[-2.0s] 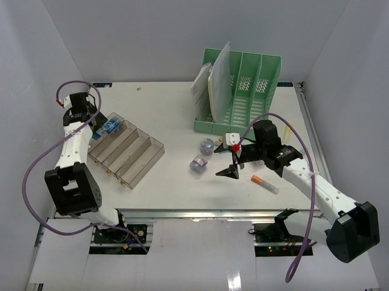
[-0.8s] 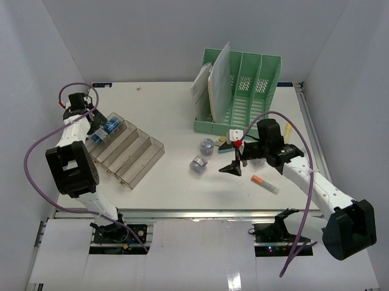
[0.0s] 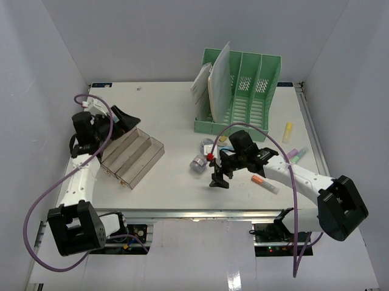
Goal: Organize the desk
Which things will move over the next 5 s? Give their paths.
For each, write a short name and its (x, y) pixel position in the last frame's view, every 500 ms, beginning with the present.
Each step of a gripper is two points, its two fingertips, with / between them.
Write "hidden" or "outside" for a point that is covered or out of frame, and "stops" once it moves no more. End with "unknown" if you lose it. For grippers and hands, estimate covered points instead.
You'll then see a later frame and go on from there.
clear jar of paper clips: (198, 164) (198, 164) (198, 164) hidden hidden (138, 133) (130, 133) (123, 133) stops
robot's left gripper: (127, 127)/(139, 120) (140, 145)/(151, 144) (138, 143)/(150, 143) (136, 142)/(148, 142) (124, 141)/(140, 139) (110, 143)/(128, 138) (107, 144)/(126, 138) (108, 144)/(126, 138) (120, 141)/(136, 138) (166, 153)/(179, 152) (195, 143)/(214, 144)
robot's right gripper: (210, 184)/(210, 166) (199, 170)/(208, 155) (193, 169)/(204, 156) (194, 169)/(200, 160) (161, 131)/(165, 119) (131, 135)/(135, 124) (125, 132)/(132, 122) (119, 135)/(131, 120) (140, 131)/(145, 114) (218, 150)/(221, 133) (248, 159)/(256, 145)

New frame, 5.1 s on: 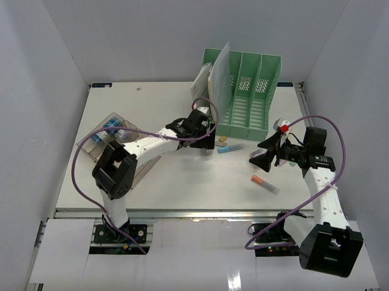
clear jar of paper clips: (207, 147) (207, 147) hidden hidden hidden (113, 138) (114, 140) (113, 139) (111, 139) (112, 140) (115, 142)
robot's left gripper: (194, 143)/(212, 145) (198, 142)/(215, 146) (198, 146)/(211, 149) (190, 144)/(203, 147) (128, 131)/(140, 126) (106, 140)/(116, 132) (106, 142)/(116, 134) (106, 141)/(116, 134) (101, 140)/(111, 132) (106, 143)/(116, 136) (109, 146)/(120, 139)

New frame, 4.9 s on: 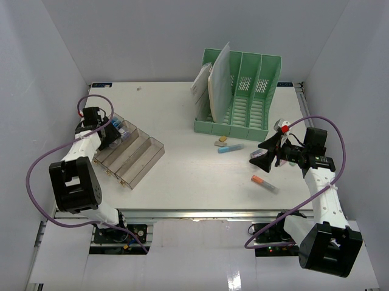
clear jar of paper clips: (258, 158) (258, 158) (258, 158) (258, 158) (257, 158) (250, 158) (242, 159) (235, 163) (232, 161) (225, 160) (176, 137)
robot's left gripper: (108, 145)/(118, 137) (109, 146)/(124, 136) (110, 133)/(126, 124) (137, 141)/(147, 135) (164, 150)/(171, 148) (184, 158)/(191, 155) (207, 160)/(215, 157) (229, 160)/(237, 159) (233, 162)/(240, 161) (228, 163)/(236, 162) (164, 138)/(175, 134)
robot's right gripper: (249, 159)/(258, 145) (249, 159)/(258, 145) (251, 158)/(260, 145) (251, 159)/(266, 150) (252, 161)/(269, 153) (253, 161)/(263, 156) (244, 163)/(250, 154) (236, 170)/(238, 158) (233, 167)/(235, 154) (230, 168)/(235, 149) (233, 165)/(239, 144)

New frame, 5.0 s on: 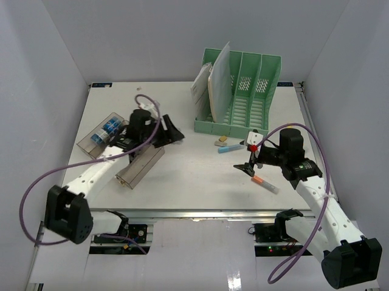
clear jar of paper clips: (176, 137) hidden (104, 152) stops
orange highlighter: (265, 184) (265, 184) (265, 184) (265, 184) (265, 184) (265, 184) (265, 184) (265, 184) (262, 184) (255, 174) (245, 163)
robot's left gripper: (171, 140)/(182, 136) (96, 150)/(106, 139) (97, 159)/(106, 148) (95, 157)/(108, 143) (100, 146)/(114, 133) (154, 139)/(167, 137) (173, 152)/(184, 157) (175, 150)/(185, 155) (188, 155)/(195, 156) (207, 161)/(216, 159) (228, 155)/(237, 151)
robot's right gripper: (233, 165)/(239, 144) (234, 165)/(240, 144) (234, 164)/(241, 143) (235, 163)/(243, 143) (236, 164)/(243, 144) (239, 171)/(244, 153) (254, 186)/(260, 168) (265, 199)/(271, 182) (266, 190)/(267, 185) (257, 179)/(259, 175) (242, 165)/(244, 161)

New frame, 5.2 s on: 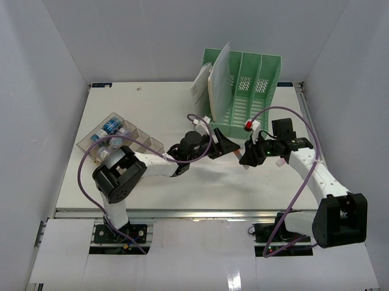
orange highlighter: (241, 158) (239, 157) (238, 159) hidden hidden (135, 148) (134, 150) (133, 150) hidden hidden (133, 150)
robot's left gripper: (230, 151)/(239, 147) (236, 149)/(242, 147) (238, 152)/(242, 152) (219, 152)/(223, 152) (153, 133)/(158, 133) (133, 137)/(137, 137) (128, 133)/(135, 134) (131, 135)/(147, 136) (150, 142)/(167, 146) (142, 137)/(160, 142) (144, 138)/(161, 143)
robot's right gripper: (239, 161)/(242, 158) (238, 158)/(241, 155) (236, 160)/(241, 153) (237, 164)/(243, 151) (239, 165)/(244, 152) (241, 166)/(246, 153) (242, 165)/(248, 152) (245, 167)/(250, 154) (247, 170)/(242, 150) (236, 156)/(233, 140) (234, 157)/(232, 148)

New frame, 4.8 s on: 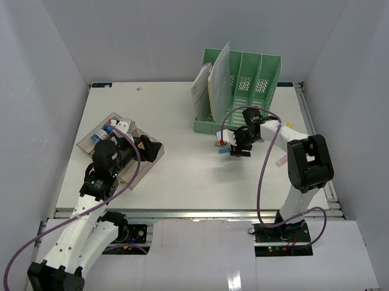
blue highlighter: (231, 149) (231, 156) (228, 160) (223, 160) (224, 156) (222, 148) (218, 146) (188, 148) (139, 147) (131, 146) hidden
robot's left gripper: (142, 138)/(160, 143) (151, 139)/(167, 146) (177, 158)/(185, 158) (207, 149)/(216, 146) (215, 146)/(225, 142) (217, 142)/(224, 140) (218, 141)/(221, 140) (188, 143)/(193, 143) (134, 132)/(140, 132) (125, 139)/(133, 140) (123, 137)/(143, 139)
robot's right gripper: (236, 156)/(233, 143) (234, 158)/(233, 153) (232, 164)/(232, 160) (224, 163)/(225, 159) (222, 158)/(223, 155) (219, 149)/(220, 147) (220, 151)/(222, 143) (236, 155)/(240, 143) (238, 159)/(242, 146) (241, 158)/(245, 146) (245, 157)/(251, 145)

